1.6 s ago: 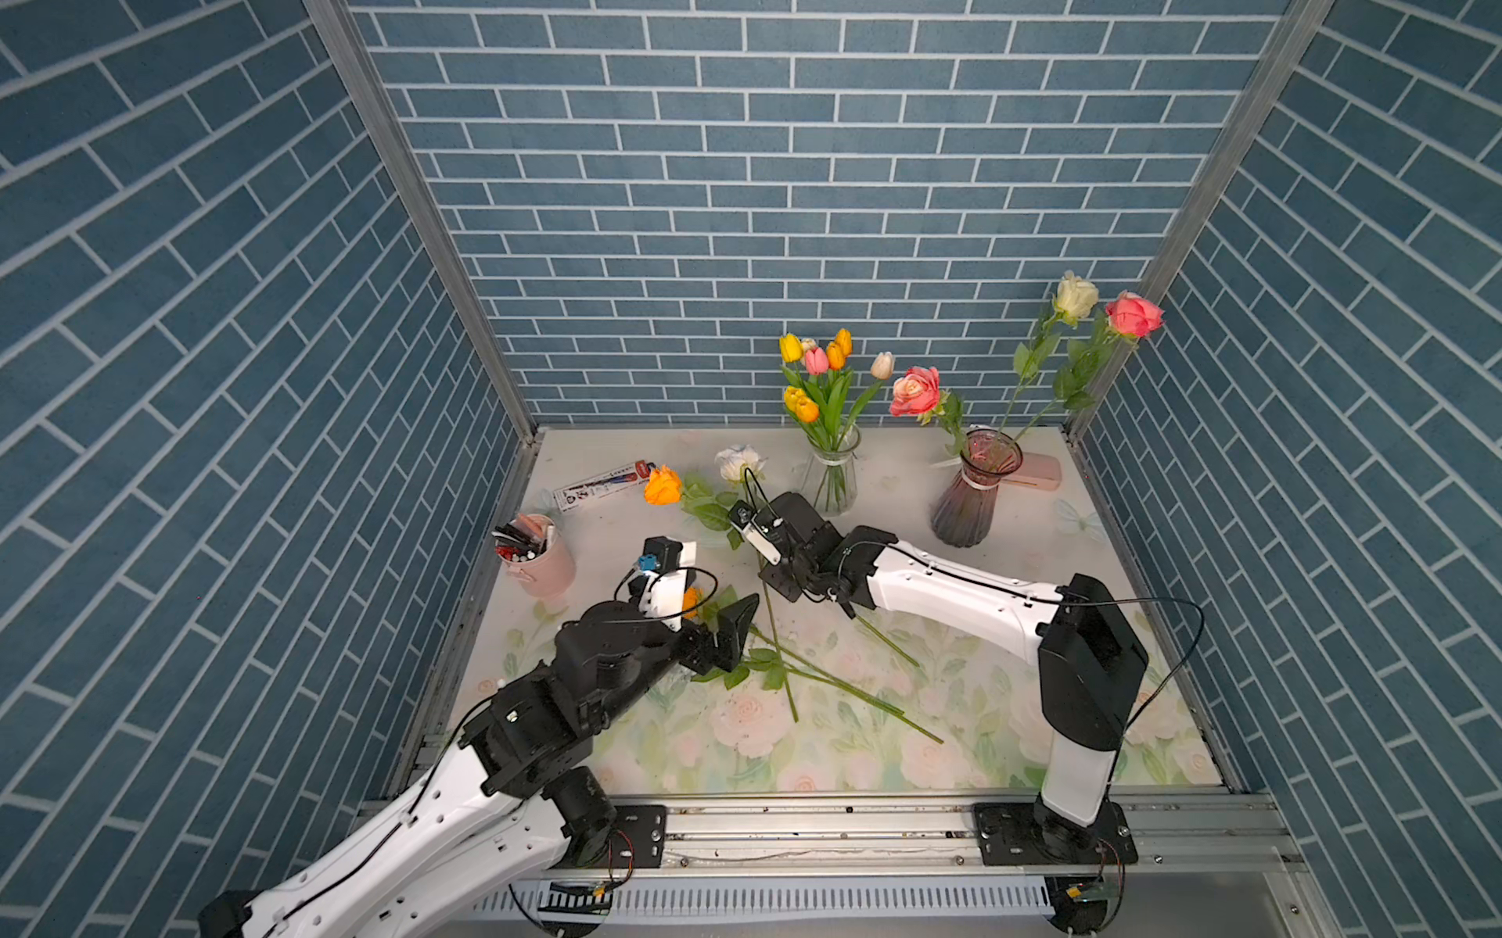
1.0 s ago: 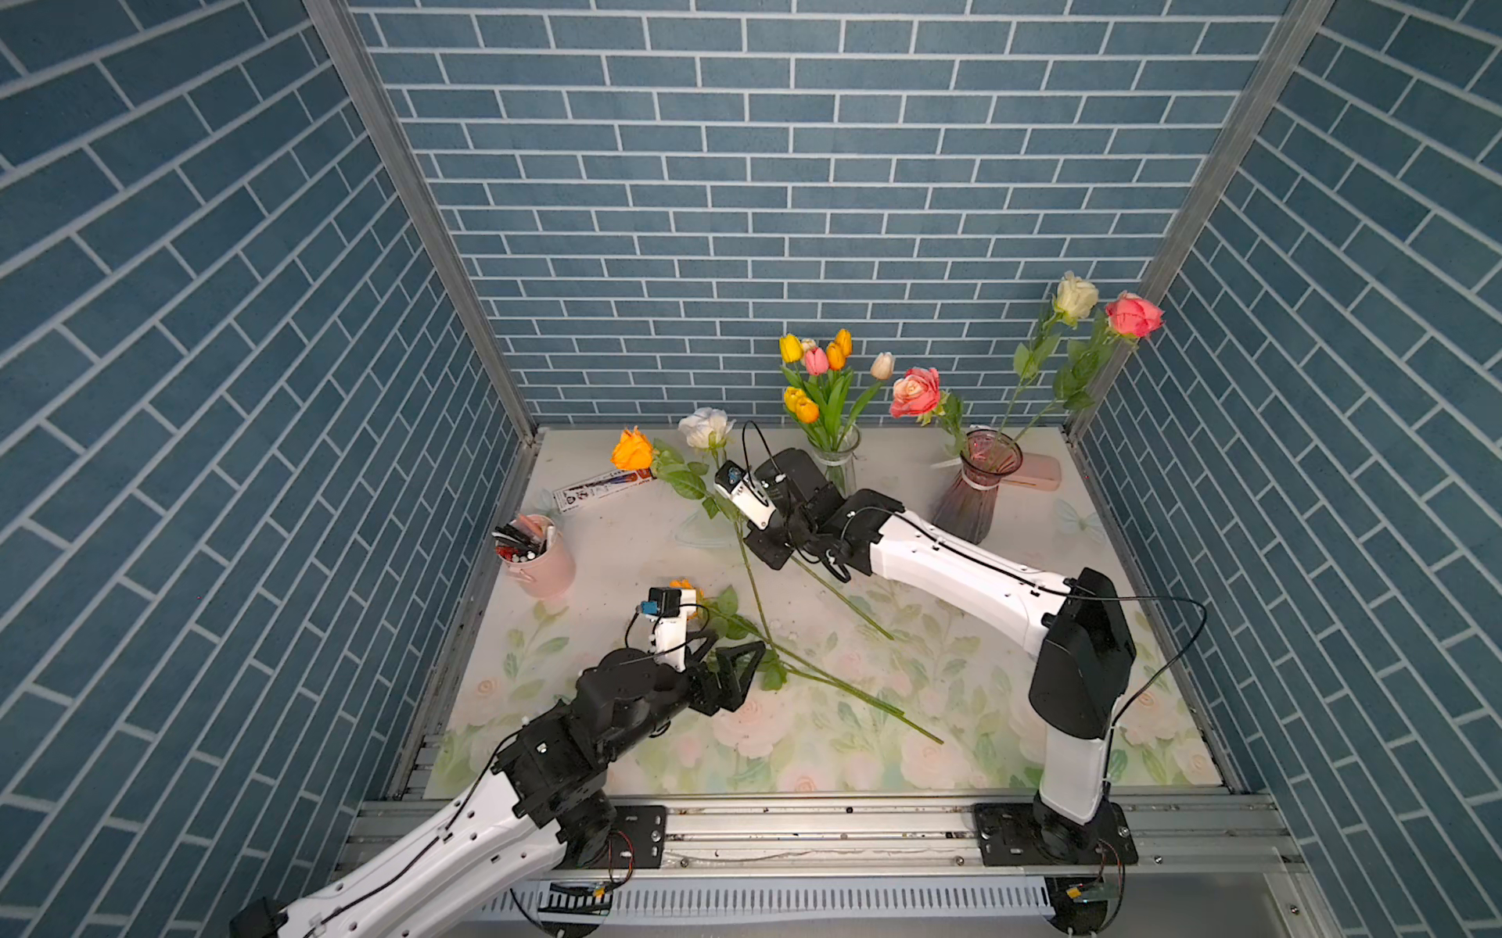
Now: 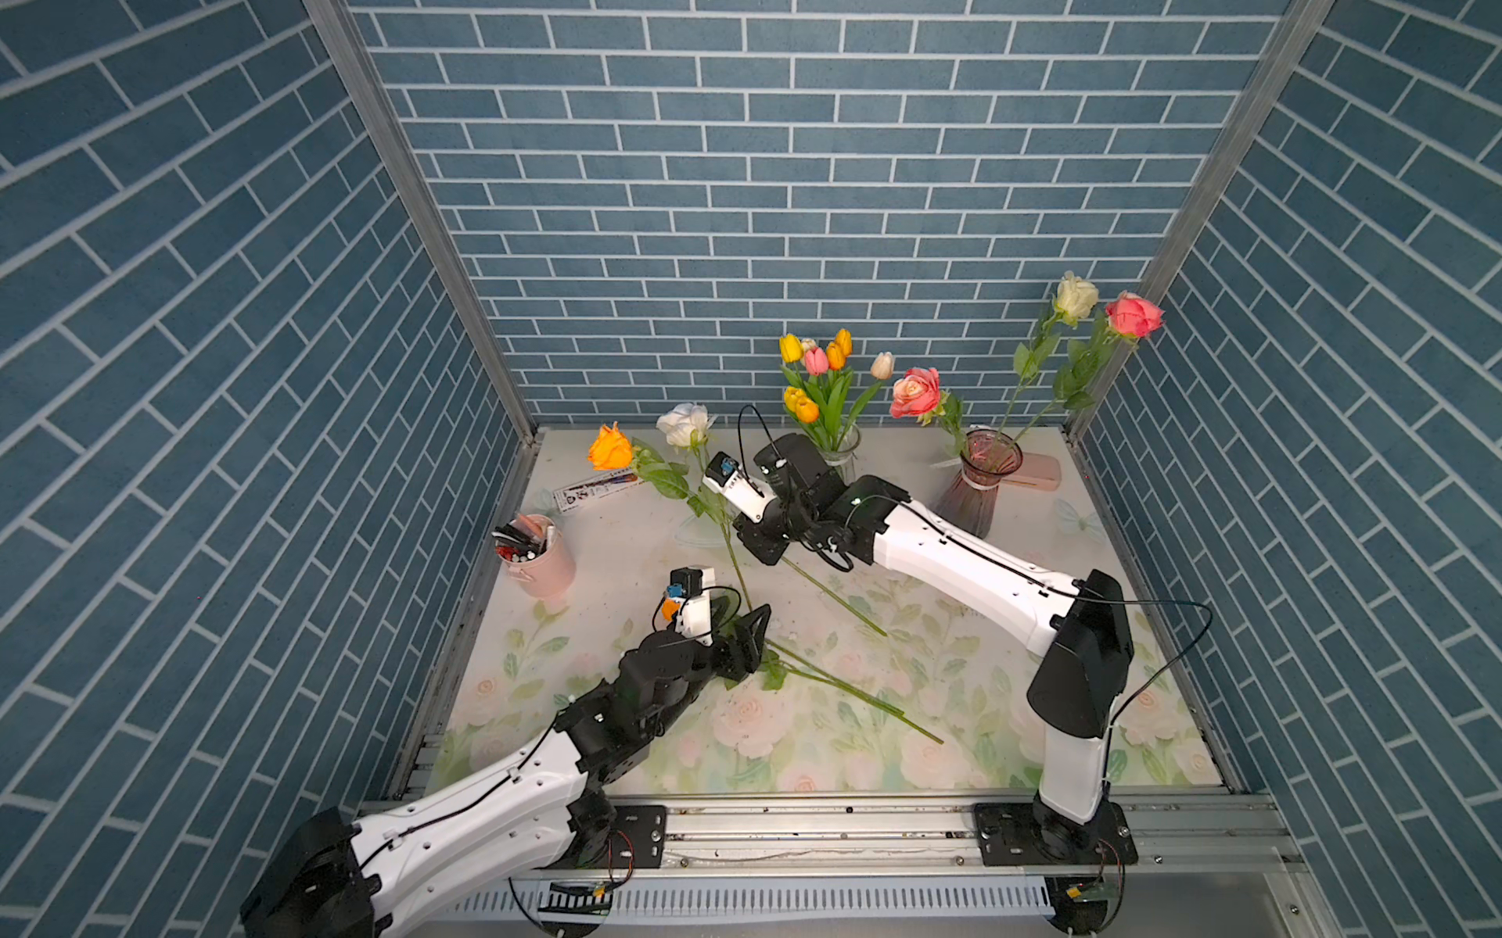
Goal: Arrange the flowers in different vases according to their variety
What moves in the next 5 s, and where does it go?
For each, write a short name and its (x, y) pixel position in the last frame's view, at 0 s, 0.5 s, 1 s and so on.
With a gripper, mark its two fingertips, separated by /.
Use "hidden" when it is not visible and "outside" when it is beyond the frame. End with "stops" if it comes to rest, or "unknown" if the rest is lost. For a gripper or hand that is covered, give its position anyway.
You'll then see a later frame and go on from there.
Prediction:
long orange rose: (721, 514) (719, 515) (719, 517) (738, 525) (762, 529) (821, 496) (939, 369) (1070, 261) (1072, 239) (1047, 270) (1004, 338)
blue-tinged white rose: (718, 514) (722, 515) (726, 515) (741, 503) (728, 489) (720, 456) (676, 454) (691, 457) (710, 457) (720, 457) (723, 457)
robot's left gripper: (728, 599)/(768, 608) (733, 595)/(761, 601) (751, 589)/(755, 590) (750, 583)/(753, 584) (724, 576)/(727, 576) (740, 532)/(743, 533) (674, 542)/(677, 542) (704, 560)/(707, 561) (727, 561)/(730, 563) stops
robot's right gripper: (736, 525)/(737, 524) (734, 529)/(734, 528) (733, 529)/(734, 528) (753, 536)/(754, 535) (783, 533)/(784, 532) (788, 558)/(789, 557) (862, 480)/(863, 479) (1054, 334)/(1056, 334) (1058, 297)/(1060, 297) (1031, 320)/(1032, 320) (1007, 373)/(1016, 373)

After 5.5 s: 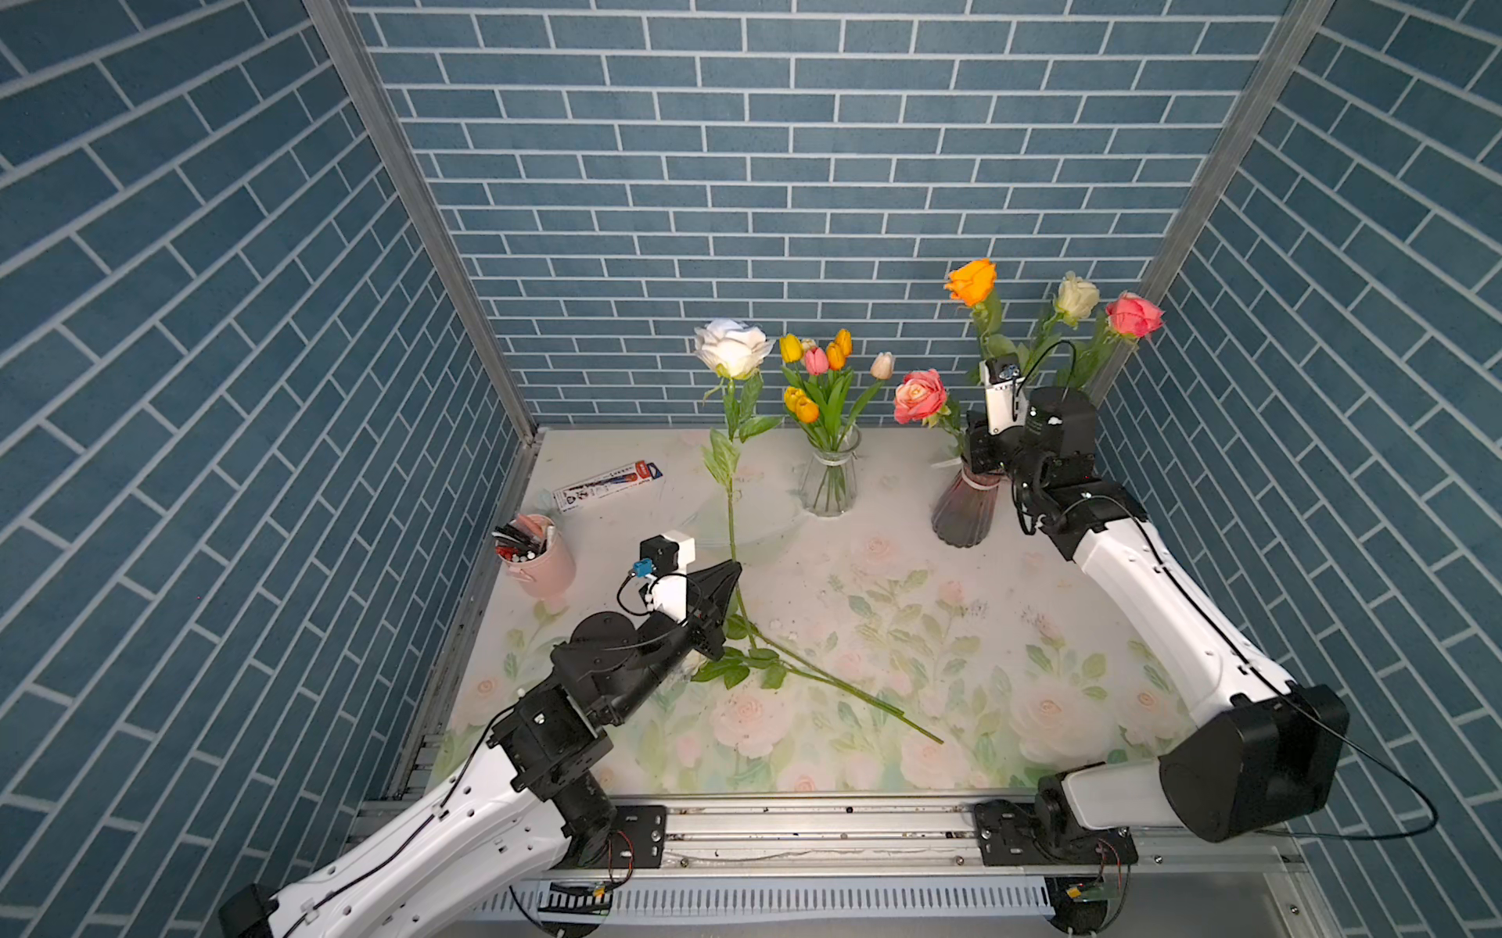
blue-tinged white rose: (730, 460) (821, 457) (857, 440) (860, 430) (872, 446) (918, 395) (1047, 314) (1037, 330) (998, 390) (961, 413) (969, 410)
robot's left gripper: (735, 564)/(738, 565) (797, 556)/(800, 559) (823, 543)/(826, 547) (827, 535)/(830, 539) (834, 535)/(836, 538) (789, 504)/(842, 560) (731, 525)/(791, 567) (710, 533)/(773, 570) (709, 532)/(771, 568) (719, 533)/(781, 567) (716, 553)/(780, 573)
robot's right gripper: (967, 415)/(987, 410) (836, 505)/(842, 487) (826, 519)/(825, 495) (836, 532)/(831, 503) (832, 512)/(831, 510) (867, 457)/(868, 455) (1037, 341)/(1040, 341) (1022, 352)/(1025, 352) (990, 412)/(1008, 410) (960, 461)/(992, 455) (856, 594)/(874, 572)

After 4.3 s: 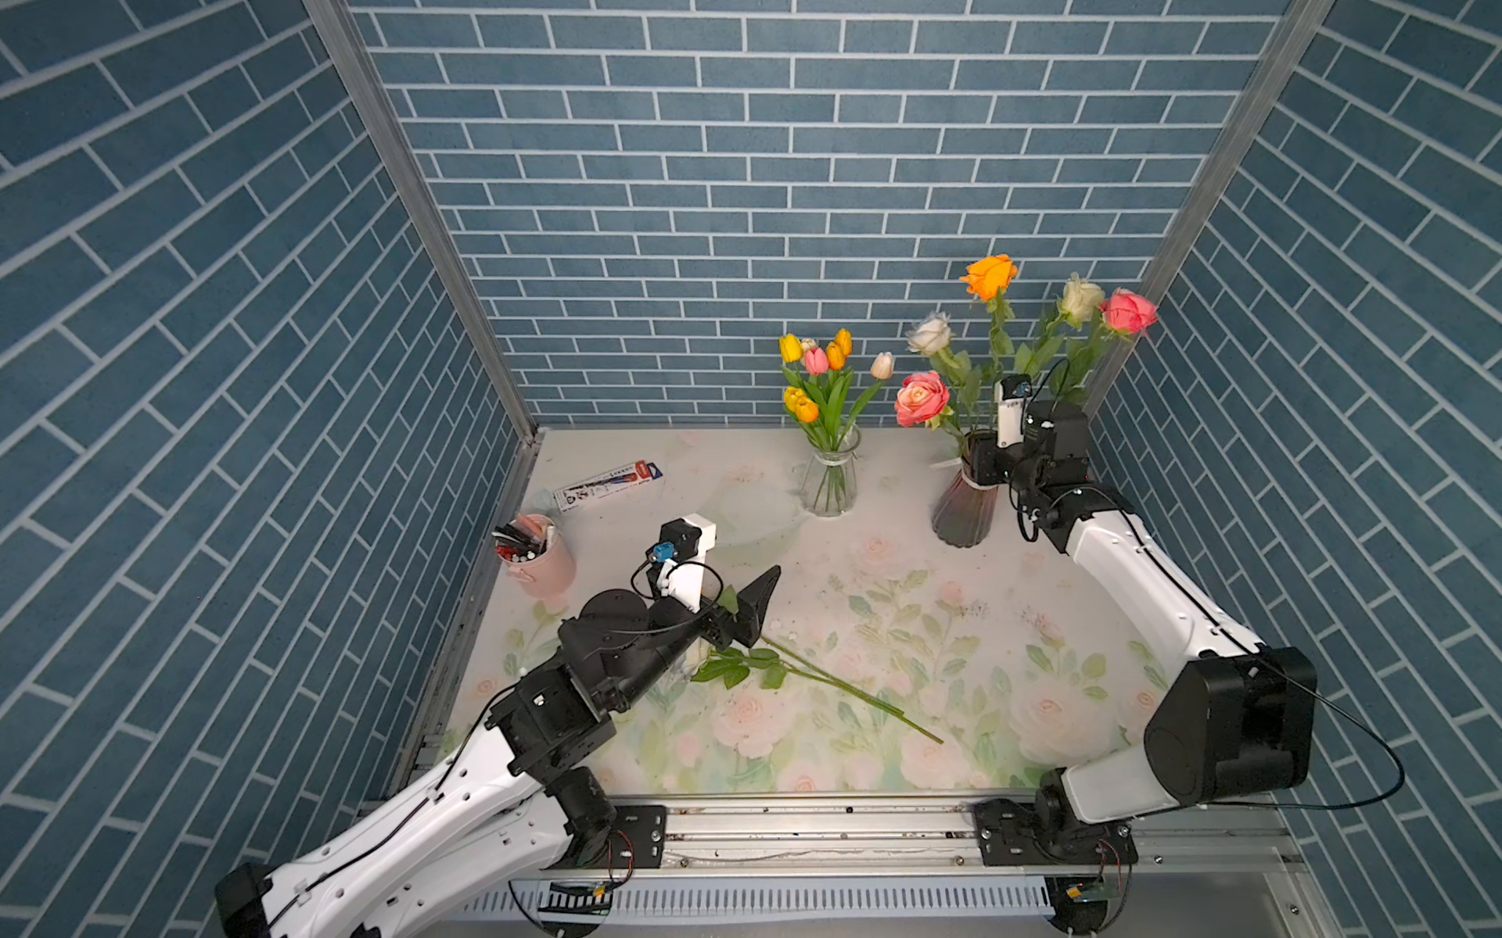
short orange rose: (772, 643) (772, 643) (772, 643) (772, 643) (772, 643) (776, 632) (805, 539) (942, 393) (1039, 305) (1021, 305) (1010, 332)
robot's left gripper: (714, 534)/(777, 569) (726, 535)/(789, 564) (692, 569)/(757, 580) (664, 574)/(731, 582) (665, 575)/(732, 584) (665, 575)/(731, 584) (670, 566)/(737, 581) (680, 552)/(743, 591) (690, 557)/(749, 612) stops
robot's right gripper: (971, 439)/(1006, 436) (914, 509)/(940, 494) (811, 645)/(827, 621) (773, 651)/(789, 627) (768, 651)/(781, 632) (772, 646)/(772, 645) (784, 580)/(785, 579) (974, 416)/(977, 415) (1041, 331)/(1043, 331) (1022, 313)/(1025, 313) (990, 383)/(1002, 382)

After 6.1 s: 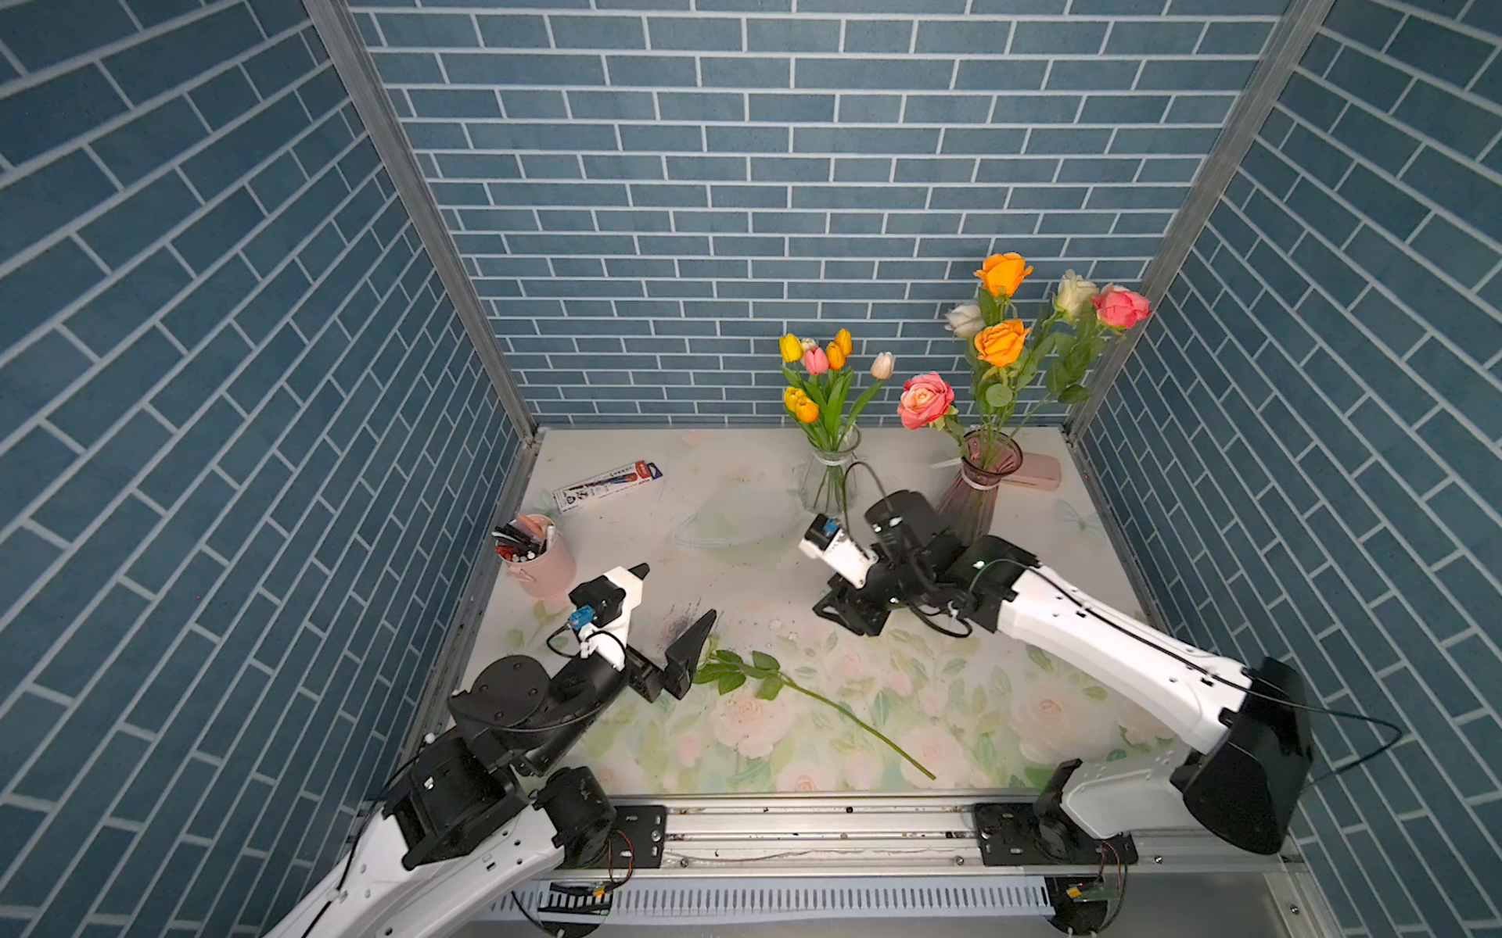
white rose: (779, 687) (779, 687) (779, 688) (777, 691) (846, 613) (960, 481) (1053, 357) (1074, 291) (1018, 347) (1003, 402) (1003, 417)
robot's left gripper: (650, 567)/(715, 613) (655, 577)/(717, 624) (664, 583)/(723, 634) (662, 584)/(721, 635) (649, 582)/(709, 635) (649, 582)/(709, 636) (679, 581)/(734, 636) (697, 579)/(751, 636) (695, 577)/(750, 633) (694, 576)/(749, 632) (676, 567)/(739, 603)
robot's right gripper: (818, 610)/(832, 585) (794, 685)/(806, 655) (787, 711)/(797, 680) (783, 698)/(785, 694) (820, 650)/(821, 649) (926, 511)/(928, 511) (1071, 373)/(1072, 373) (1062, 309)/(1064, 309) (1016, 379)/(1018, 379) (1002, 429)/(1027, 428) (963, 516)/(985, 509)

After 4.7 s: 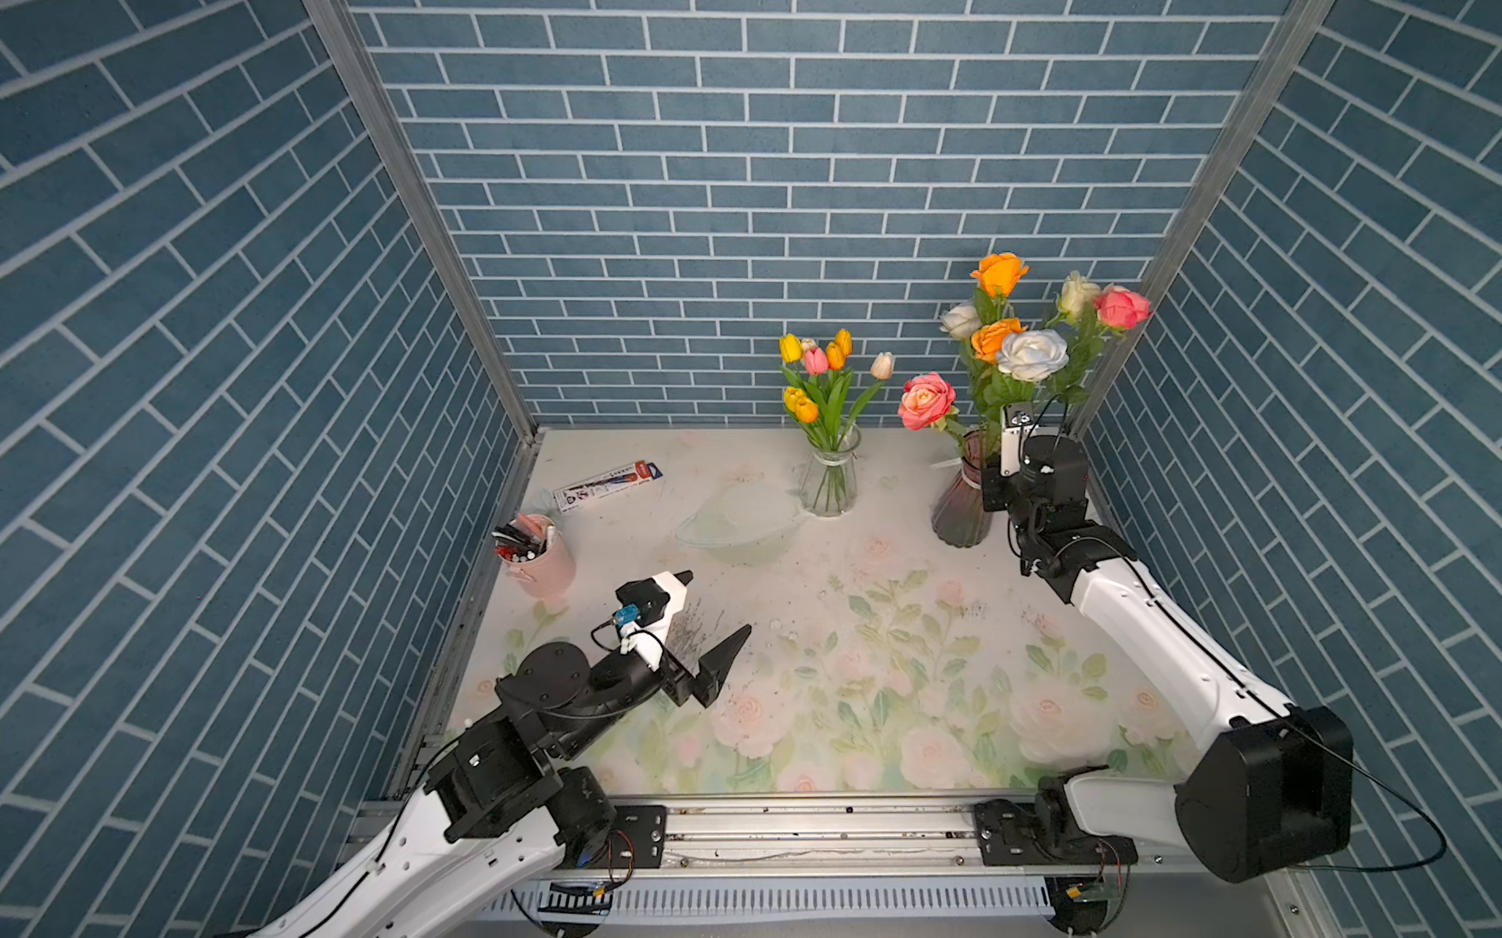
robot's left gripper: (693, 575)/(749, 628) (636, 568)/(705, 578) (527, 653)/(592, 611) (546, 647)/(606, 616) (514, 650)/(570, 597) (574, 556)/(644, 509) (593, 426)/(695, 385) (636, 372)/(746, 401) (538, 577)/(610, 564) (566, 584)/(626, 576) (578, 541)/(638, 539)
robot's right gripper: (996, 455)/(1021, 452) (937, 569)/(956, 562) (980, 595)/(1003, 591) (1037, 594)/(1062, 600) (1045, 587)/(1070, 594) (1047, 588)/(1071, 596) (1048, 590)/(1072, 598) (1050, 590)/(1074, 598) (1050, 586)/(1075, 594) (1040, 566)/(1064, 571) (1004, 539)/(1043, 540)

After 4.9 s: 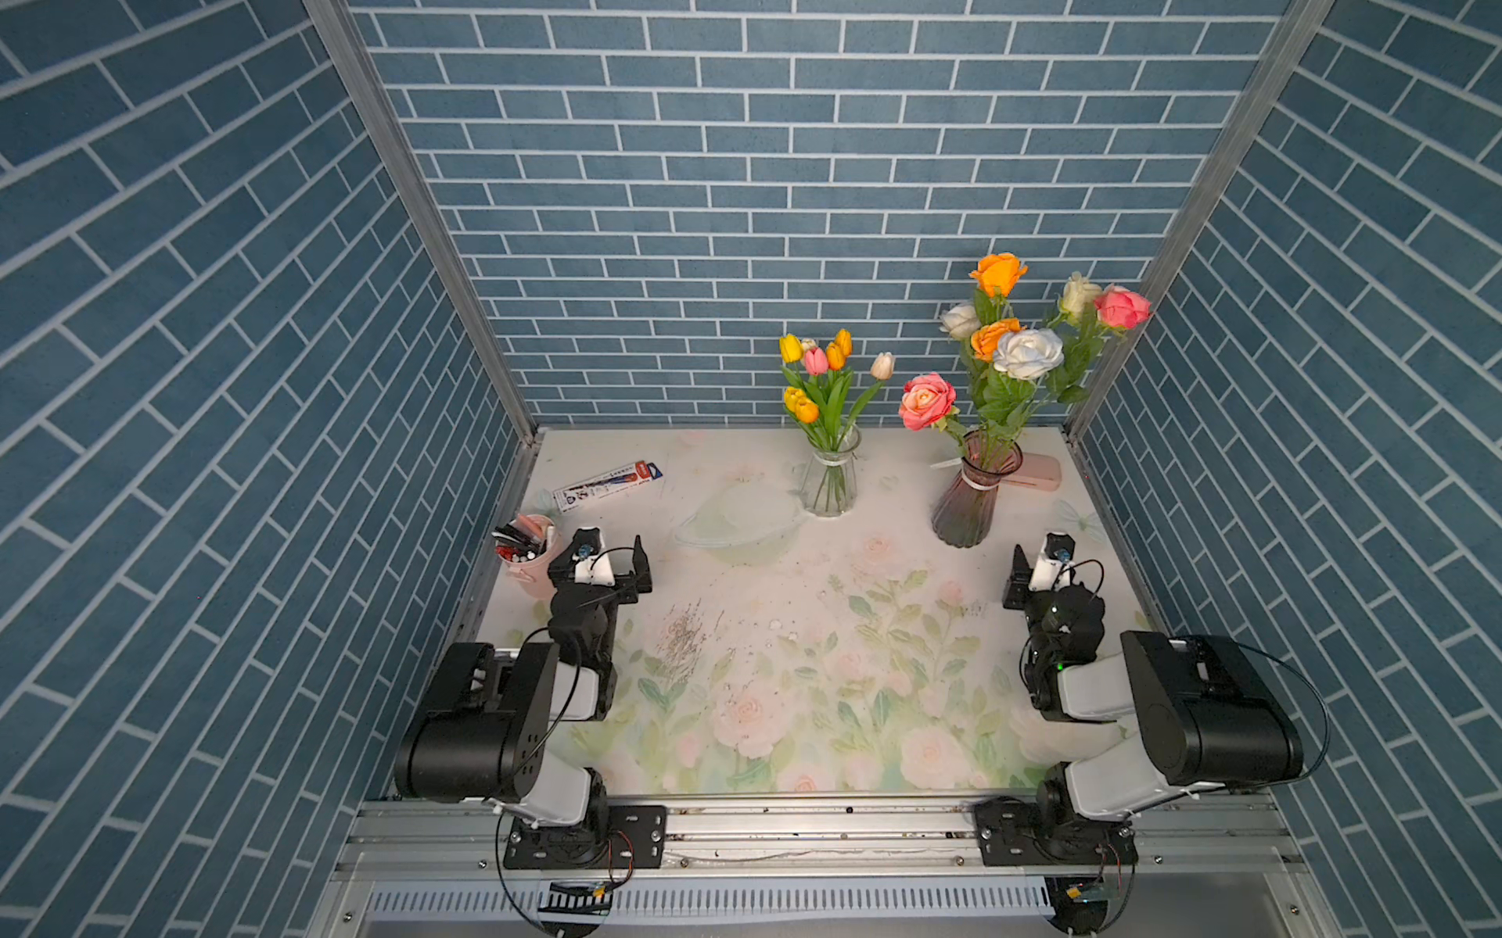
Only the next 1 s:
robot's right gripper: (1018, 550)/(1044, 552) (987, 545)/(1046, 545) (986, 546)/(1045, 545)

